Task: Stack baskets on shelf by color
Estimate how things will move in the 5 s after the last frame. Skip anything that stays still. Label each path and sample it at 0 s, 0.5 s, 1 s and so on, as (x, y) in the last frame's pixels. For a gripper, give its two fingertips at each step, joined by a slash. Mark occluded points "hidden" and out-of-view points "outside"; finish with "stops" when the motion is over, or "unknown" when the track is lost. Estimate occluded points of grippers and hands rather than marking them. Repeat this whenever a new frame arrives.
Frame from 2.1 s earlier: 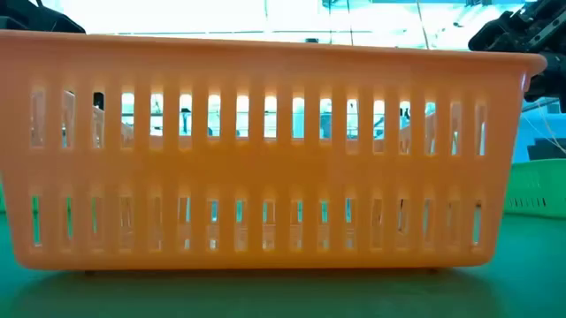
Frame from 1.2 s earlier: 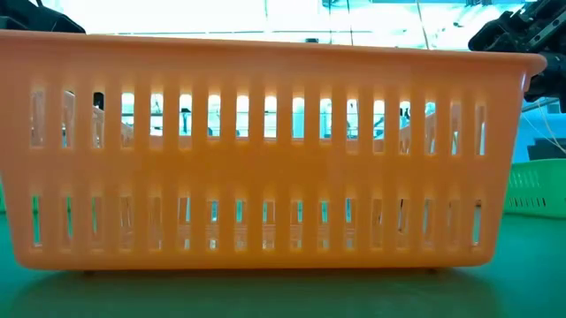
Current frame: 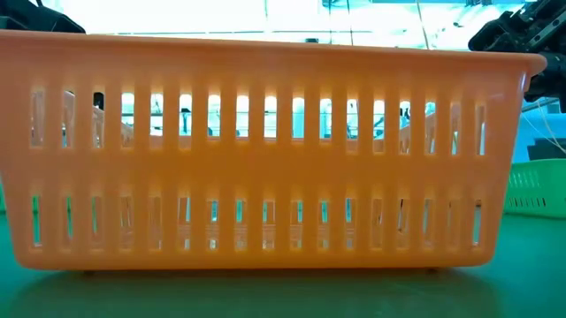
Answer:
robot's left gripper: (130, 81)/(126, 79) (130, 81)/(126, 79) (130, 79)/(127, 78) (132, 43)/(129, 41) (132, 24)/(129, 21) (137, 26)/(135, 24) (138, 29)/(137, 28) (139, 33)/(138, 32) stops
robot's right gripper: (447, 91)/(446, 92) (435, 72)/(434, 73) (414, 49)/(413, 49) (391, 53)/(393, 57) (452, 110)/(455, 108) (461, 152)/(461, 149) (448, 163)/(450, 162) (460, 177)/(459, 174) (458, 179)/(457, 177) (463, 187)/(461, 183) (460, 185)/(459, 185)

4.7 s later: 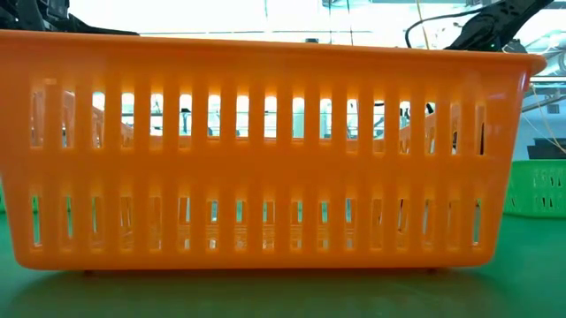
orange slotted basket: hidden hidden hidden (387, 79) (340, 37) hidden hidden hidden hidden hidden hidden
robot's left gripper: (140, 37)/(139, 36) (140, 37)/(139, 35) (141, 38)/(140, 36) (141, 38)/(140, 36) (143, 41)/(141, 40) (143, 41)/(141, 40) (143, 45)/(142, 44) (143, 45)/(142, 44) (143, 46)/(142, 44) (144, 48)/(143, 47) (145, 51)/(144, 50)
robot's right gripper: (461, 186)/(460, 182) (460, 184)/(460, 183) (457, 148)/(457, 148) (410, 75)/(411, 75) (344, 15)/(344, 15) outside (308, 101)/(308, 102) (332, 136)/(333, 137) (316, 150)/(318, 150) (316, 147)/(324, 148) (329, 121)/(329, 121)

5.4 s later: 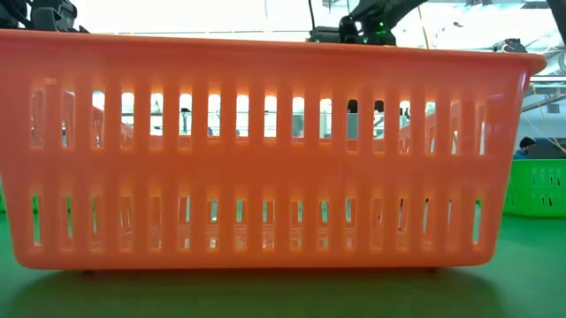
robot's left gripper: (145, 53)/(144, 51) (145, 52)/(144, 50) (145, 53)/(144, 52) (147, 69)/(145, 68) stops
robot's right gripper: (344, 159)/(342, 157) (333, 144)/(331, 141) (334, 149)/(332, 147) (340, 163)/(338, 160) (348, 161)/(348, 161) (357, 155)/(357, 155) (358, 163)/(357, 162) (355, 132)/(354, 130) (349, 142)/(349, 140) (354, 159)/(354, 157) (357, 161)/(357, 160)

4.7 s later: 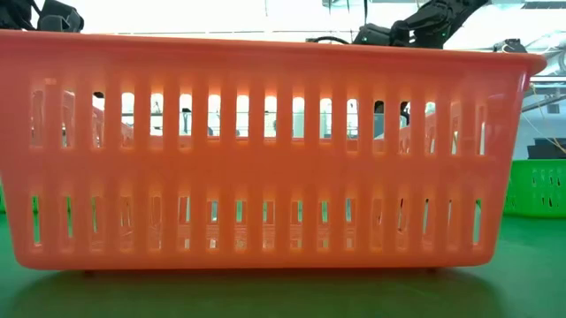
orange slotted basket: (261, 152) (261, 152) (261, 152) (261, 152) (261, 152) (261, 151) (287, 133) hidden (322, 44) (339, 135) (347, 140)
robot's left gripper: (147, 66)/(147, 65) (147, 67)/(147, 65) (148, 70)/(147, 68) (144, 96)/(143, 93) (144, 93)/(143, 90) (142, 95)/(141, 92) (148, 81)/(147, 78) (148, 81)/(147, 79) (149, 82)/(148, 80) (148, 90)/(147, 88) (148, 96)/(148, 94)
robot's right gripper: (358, 161)/(356, 160) (358, 161)/(357, 160) (352, 130)/(349, 125) (328, 76)/(315, 75) (406, 51)/(372, 44) (438, 157)/(385, 132) (418, 159)/(412, 158) outside (337, 40)/(337, 40) (345, 122)/(345, 122) (351, 128)/(351, 128)

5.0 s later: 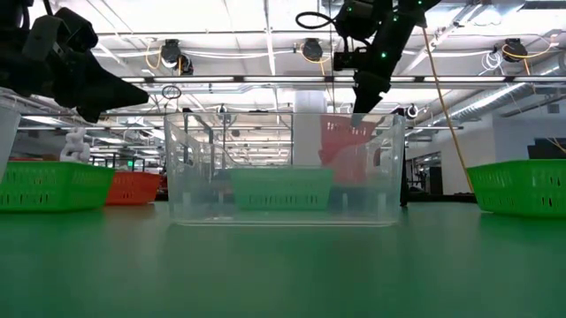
orange slotted basket: (347, 140) (353, 149) (353, 137) (352, 124) (356, 137) (356, 146) (356, 153) (356, 160) (353, 163) stops
robot's left gripper: (148, 96)/(148, 94) (148, 96)/(148, 94) (148, 96)/(148, 94) (150, 97)/(149, 95) (150, 100)/(149, 98) (150, 100)/(149, 98) (150, 100)/(149, 98) (147, 109)/(146, 107) (149, 109)/(149, 107) (150, 107)/(150, 106) (146, 55)/(145, 53)
robot's right gripper: (351, 128)/(351, 128) (359, 136)/(359, 136) (354, 117)/(354, 117) (361, 110)/(361, 110) (366, 124)/(366, 124) (363, 127)/(363, 126) (348, 114)/(346, 109) (368, 154)/(365, 151) (361, 153)/(360, 151) (336, 128)/(336, 126) (248, 48)/(252, 50)

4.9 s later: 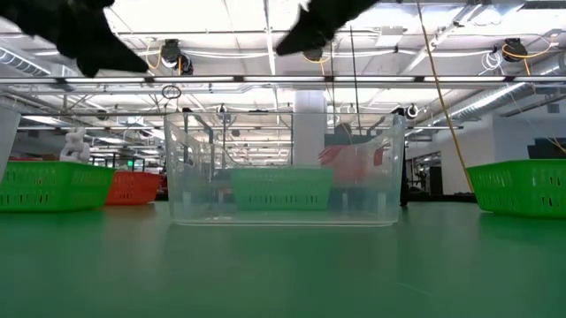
orange slotted basket: (122, 188) (122, 188) (122, 188) (122, 188) (122, 188) (122, 188) (122, 188) (116, 187) (110, 185) (104, 184) (117, 120)
robot's left gripper: (149, 68)/(149, 66) (141, 36)/(142, 34) (142, 50)/(143, 50) (141, 56)/(143, 55) (141, 61)/(143, 60) (141, 77)/(143, 76) (127, 144)/(135, 144) (126, 170)/(135, 171) (124, 181)/(126, 182) (128, 167)/(128, 168) (141, 95)/(141, 95)
robot's right gripper: (274, 53)/(277, 56) (167, 68)/(179, 62) (120, 112)/(133, 102) (138, 139)/(148, 133) (123, 125)/(134, 118) (174, 79)/(179, 77) (304, 17)/(305, 27) (329, 10)/(330, 22) (330, 4)/(330, 17) (330, 7)/(330, 19) (331, 10)/(328, 20)

